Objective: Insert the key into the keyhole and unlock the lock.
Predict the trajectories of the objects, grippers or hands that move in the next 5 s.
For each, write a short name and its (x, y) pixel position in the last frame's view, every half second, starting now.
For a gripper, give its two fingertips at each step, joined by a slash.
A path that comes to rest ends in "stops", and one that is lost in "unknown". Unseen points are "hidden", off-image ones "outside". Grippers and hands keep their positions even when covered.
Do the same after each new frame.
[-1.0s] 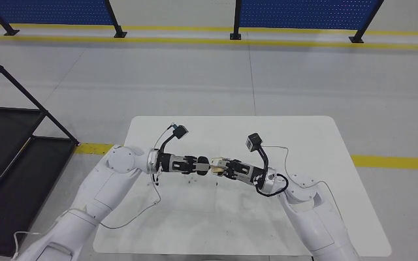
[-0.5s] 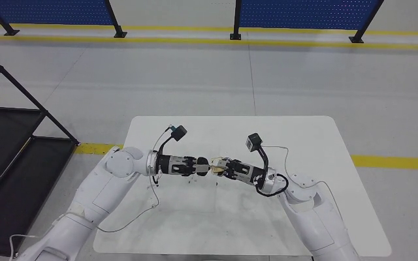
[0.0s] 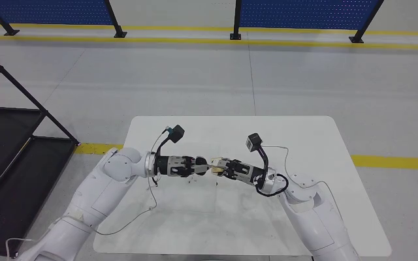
robot's left gripper: (209, 167)/(209, 167) (209, 167)/(209, 168) (210, 168)/(210, 168) (211, 168)/(211, 169) (211, 169)/(211, 170) (211, 170)/(211, 170) (211, 169)/(211, 169) (211, 169)/(211, 170) (210, 169)/(211, 169) (210, 168)/(211, 170) (183, 149)/(196, 183)

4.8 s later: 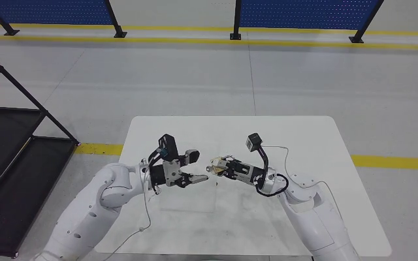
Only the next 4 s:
brass padlock: (221, 166) (221, 166) (221, 166) (241, 160) (257, 164) (267, 168) (271, 169) (268, 167) (264, 164)
small silver key: (211, 168) (211, 168) (211, 168) (232, 162) (251, 166) (262, 170) stops
robot's left gripper: (198, 153)/(207, 180) (168, 147)/(182, 180) stops
robot's right gripper: (212, 163)/(212, 164) (212, 163)/(212, 164) (212, 163)/(212, 164) (233, 158)/(234, 158) (254, 164)/(255, 164) (263, 166)/(264, 166) (268, 168)/(269, 168) (265, 160)/(280, 168) (266, 139)/(294, 150)

